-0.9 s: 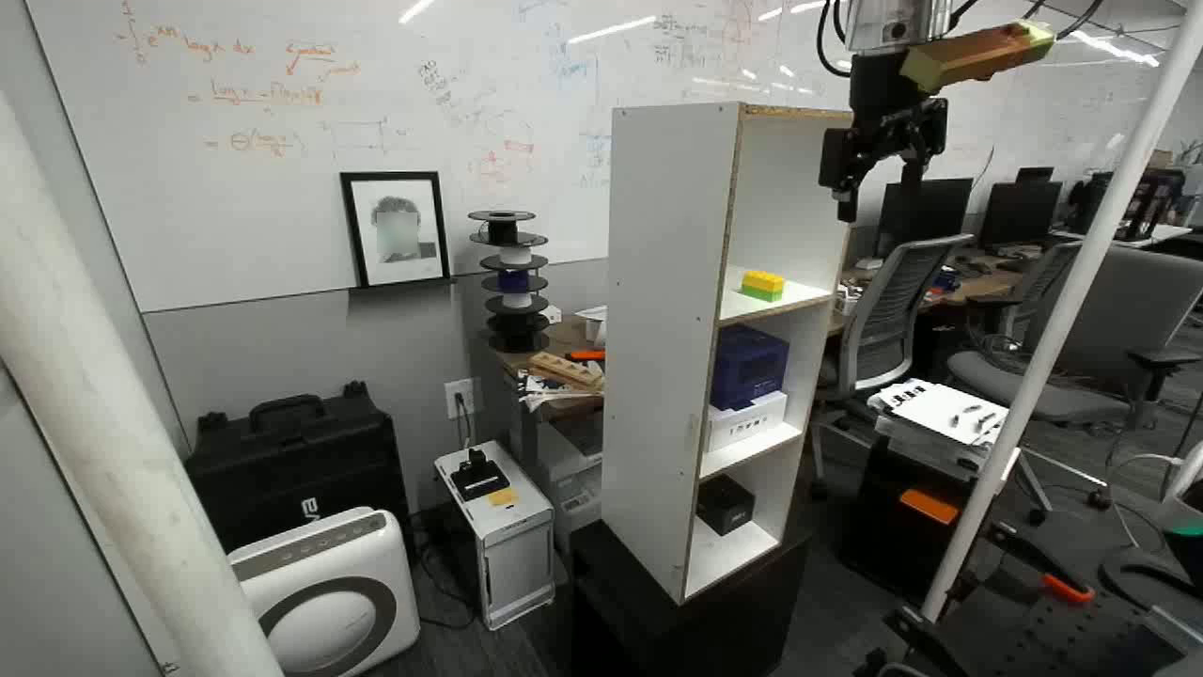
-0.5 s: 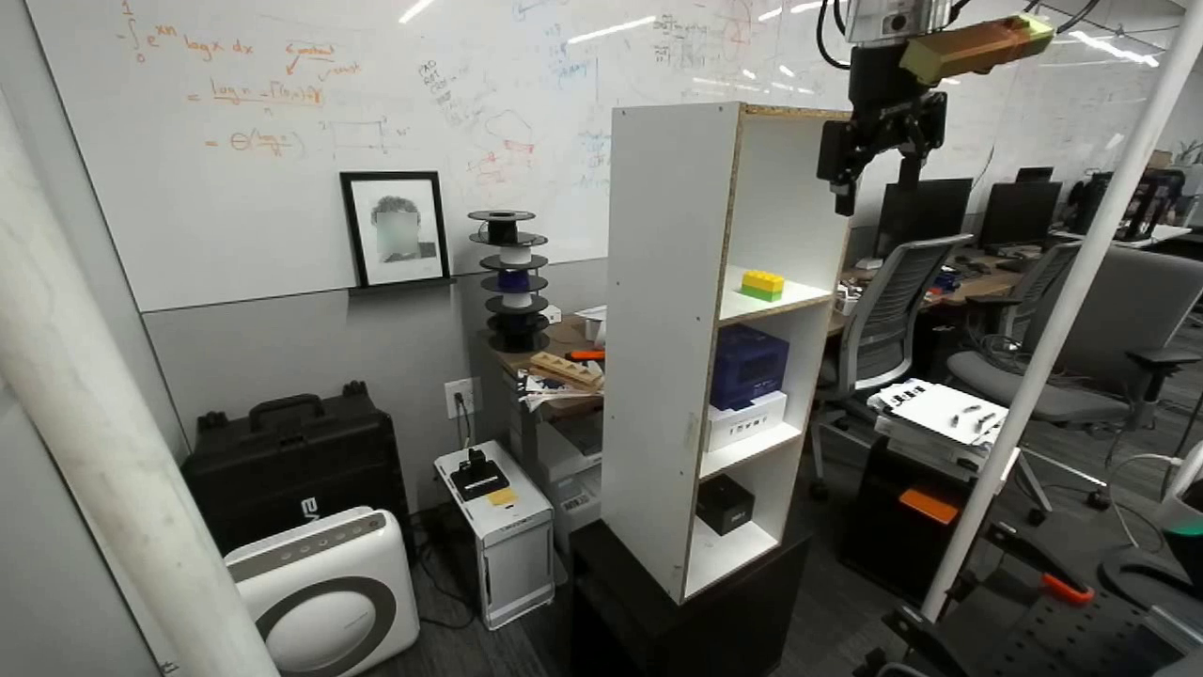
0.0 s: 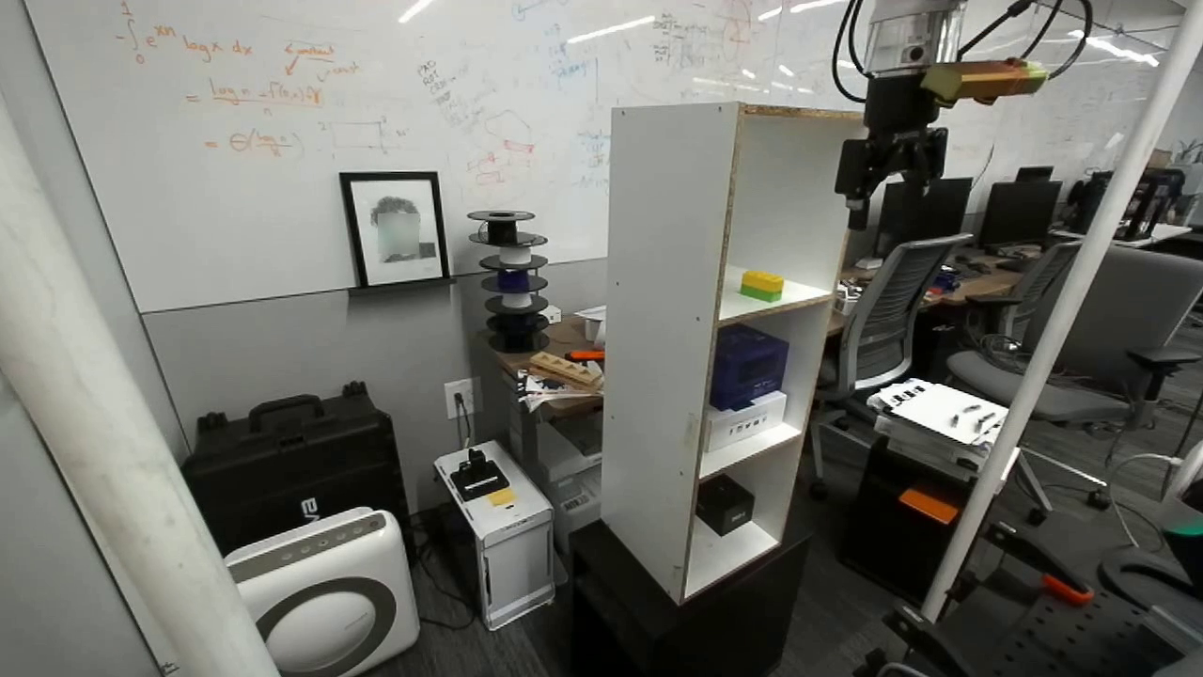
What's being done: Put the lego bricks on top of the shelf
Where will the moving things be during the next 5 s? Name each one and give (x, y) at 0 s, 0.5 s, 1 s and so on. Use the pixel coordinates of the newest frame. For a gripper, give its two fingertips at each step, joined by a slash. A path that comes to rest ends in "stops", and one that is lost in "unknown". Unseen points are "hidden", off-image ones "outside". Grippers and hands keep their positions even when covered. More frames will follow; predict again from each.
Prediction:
yellow and green lego bricks: (761, 286) (761, 286) (761, 286) (761, 286) (761, 286) (762, 283) (774, 273) (829, 219) (852, 143) (840, 71) (798, 85)
gripper: (909, 217)/(860, 230) (845, 269)/(800, 277) (797, 288)/(754, 292) (796, 283)/(755, 289) (791, 291)/(762, 294) (777, 293)/(762, 293) (789, 288)/(773, 288) (857, 242)/(838, 243) (896, 134)/(874, 132) (857, 79)/(834, 74) (801, 98)/(779, 93)

